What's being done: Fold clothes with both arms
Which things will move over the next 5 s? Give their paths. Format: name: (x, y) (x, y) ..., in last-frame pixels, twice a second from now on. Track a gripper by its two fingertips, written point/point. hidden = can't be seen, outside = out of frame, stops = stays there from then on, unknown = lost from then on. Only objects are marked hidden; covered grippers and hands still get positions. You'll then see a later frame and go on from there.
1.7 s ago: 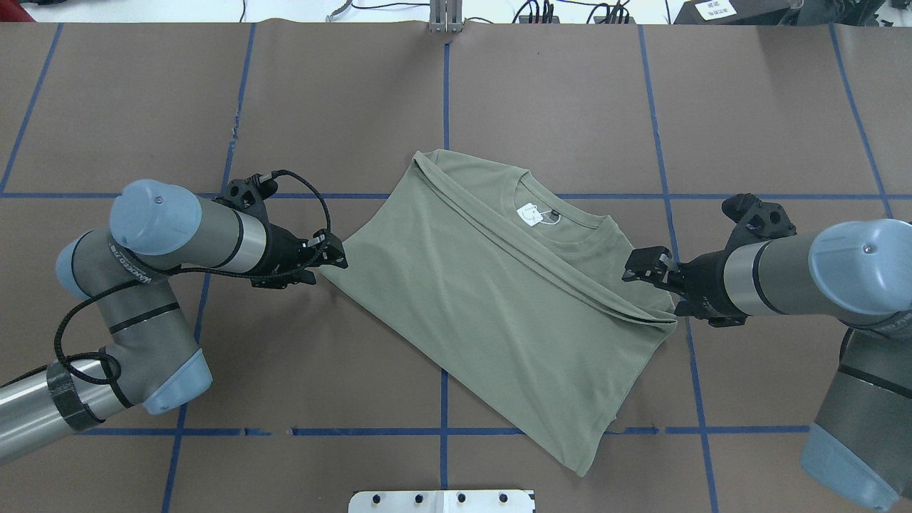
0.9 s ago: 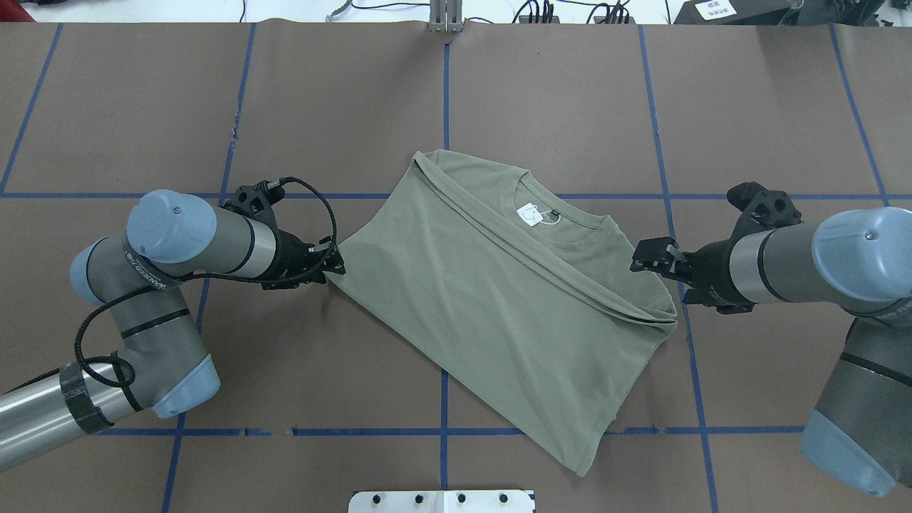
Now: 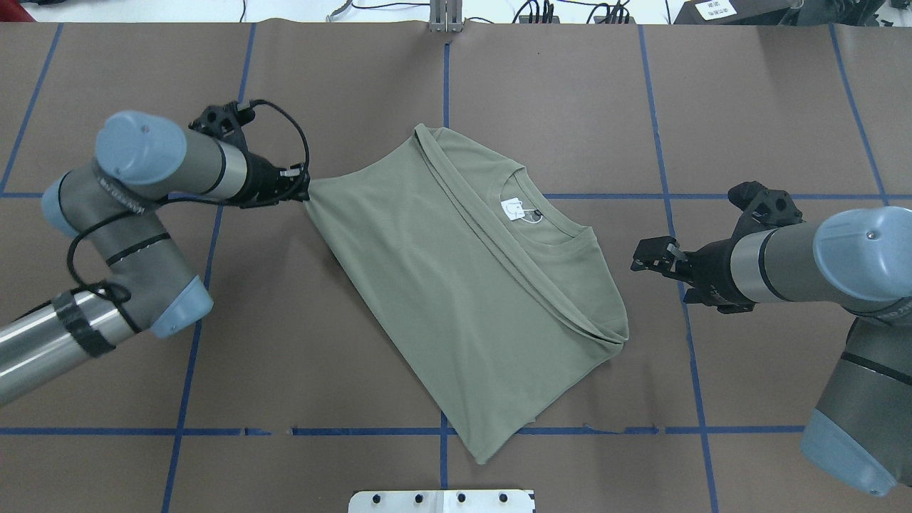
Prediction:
olive green T-shirt: (467, 278) (428, 225) (419, 214) stops
robot's left gripper: (314, 151)/(315, 150) (335, 77)/(336, 76) (346, 62)/(348, 61) (314, 86)/(334, 75) (280, 104)/(301, 92) (272, 107)/(293, 94) (269, 108)/(289, 95) (269, 106)/(289, 94) (265, 105)/(286, 92) (208, 138)/(229, 124) (190, 152)/(210, 138)
robot's right gripper: (635, 265)/(683, 295) (618, 259)/(665, 289) (582, 254)/(629, 282) (497, 260)/(548, 279) (446, 287)/(500, 289) (449, 305)/(500, 291) (490, 318)/(540, 300) (555, 337)/(605, 310) (509, 298)/(559, 273) (467, 246)/(514, 226) (493, 220)/(539, 201)

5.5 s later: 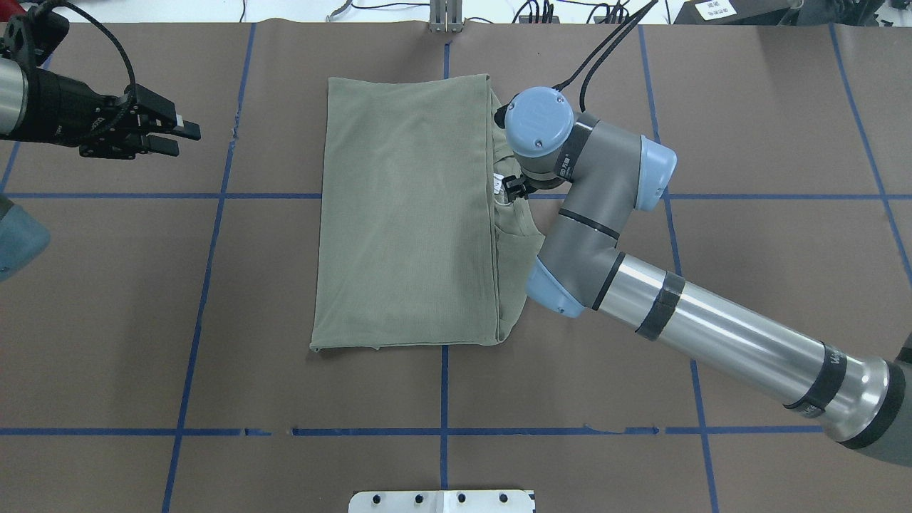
olive green T-shirt: (419, 214) (419, 214) (419, 214) (419, 214) (419, 214) (419, 214) (419, 214) (423, 217) (434, 232) (451, 264) (455, 272)
robot's left gripper: (182, 149)/(202, 134) (181, 147)/(201, 132) (184, 145)/(204, 130) (184, 144)/(204, 130) (183, 144)/(203, 129) (182, 144)/(203, 129) (182, 144)/(202, 129) (183, 143)/(203, 128) (241, 179)/(260, 160) (314, 287)/(337, 268) (328, 378)/(354, 359)
robot's right gripper: (526, 195)/(571, 175) (496, 202)/(548, 199) (486, 258)/(535, 281) (482, 300)/(526, 332) (481, 309)/(523, 339) (478, 306)/(517, 335) (484, 315)/(504, 329) (497, 314)/(501, 317) (522, 333)/(526, 336) (530, 368)/(534, 371) (532, 377)/(535, 379)

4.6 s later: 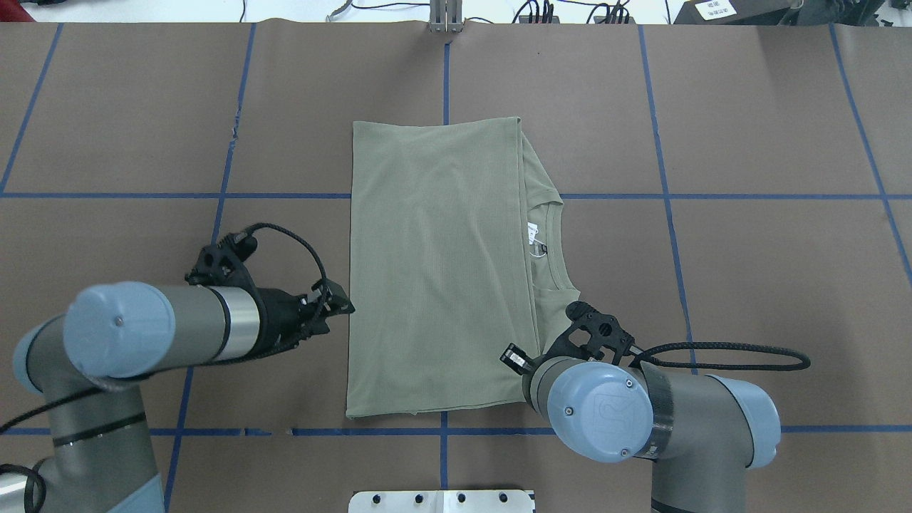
olive green T-shirt: (455, 271) (455, 272) (455, 272) (455, 272) (456, 274) (463, 285) (460, 243) (459, 229) stops
robot's left gripper: (323, 312)/(347, 294) (330, 392)/(356, 373) (339, 418)/(366, 400) (353, 413)/(359, 409) (367, 409)/(368, 408) (383, 392)/(385, 391) (374, 254)/(375, 253) (358, 182)/(359, 181) (355, 155)/(357, 154) (320, 126)/(339, 116) (284, 125)/(304, 117)
robot's right gripper: (531, 372)/(535, 375) (532, 377)/(536, 379) (532, 377)/(535, 380) (531, 377)/(535, 380) (535, 380)/(539, 383) (546, 342)/(550, 345) (530, 231)/(534, 234) (511, 179)/(513, 182) (510, 160)/(517, 166) (527, 115)/(565, 140) (593, 103)/(635, 126)

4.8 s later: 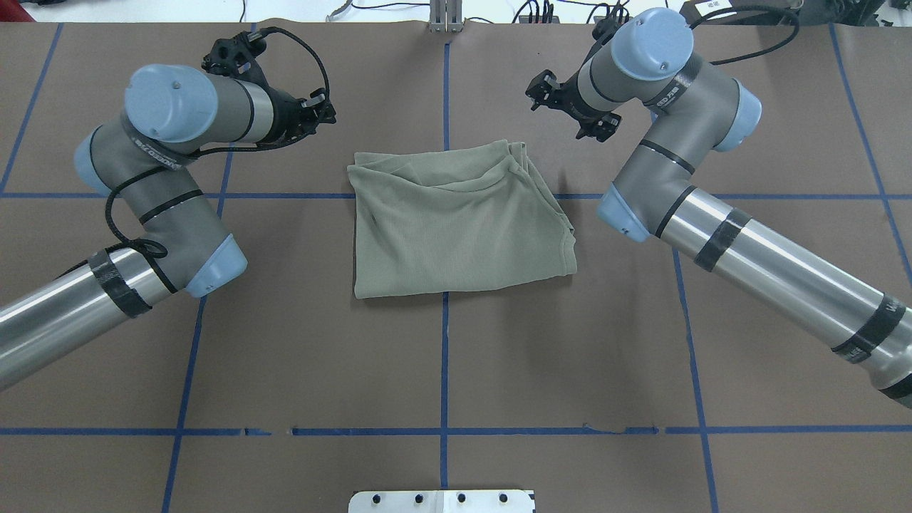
robot's left gripper: (316, 127)/(335, 117) (229, 116)/(250, 113) (67, 96)/(90, 102) outside outside outside outside outside outside outside outside
robot's right gripper: (542, 107)/(583, 133) (677, 109)/(723, 122) (840, 108)/(892, 99) (908, 140)/outside outside outside outside outside stops

